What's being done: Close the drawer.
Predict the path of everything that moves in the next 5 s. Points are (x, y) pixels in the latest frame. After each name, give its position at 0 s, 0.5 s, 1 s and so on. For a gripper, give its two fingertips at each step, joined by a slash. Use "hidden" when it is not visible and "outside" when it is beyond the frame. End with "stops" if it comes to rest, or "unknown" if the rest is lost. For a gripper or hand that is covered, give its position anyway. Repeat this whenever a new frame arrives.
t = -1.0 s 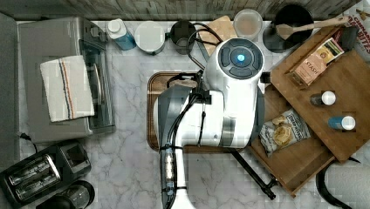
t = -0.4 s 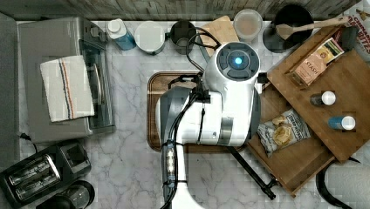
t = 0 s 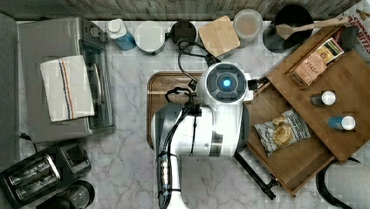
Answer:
wooden drawer with black handle: (284, 132) (284, 132) (284, 132) (284, 132) (284, 132) (284, 132) (284, 132) (286, 130) (288, 128) (298, 119) (320, 98)
bag of potato chips: (283, 132) (283, 132) (283, 132) (283, 132) (283, 132) (283, 132) (283, 132) (285, 130) (287, 128) (296, 120) hidden
gripper: (208, 99)/(204, 96) (195, 106)/(190, 105) (188, 123)/(183, 125) (200, 124)/(196, 126) (205, 139)/(200, 141) (209, 160)/(205, 162) (230, 162)/(226, 165) (246, 166)/(242, 169) (249, 163)/(245, 166) (259, 155)/(256, 158) (286, 131)/(282, 135)

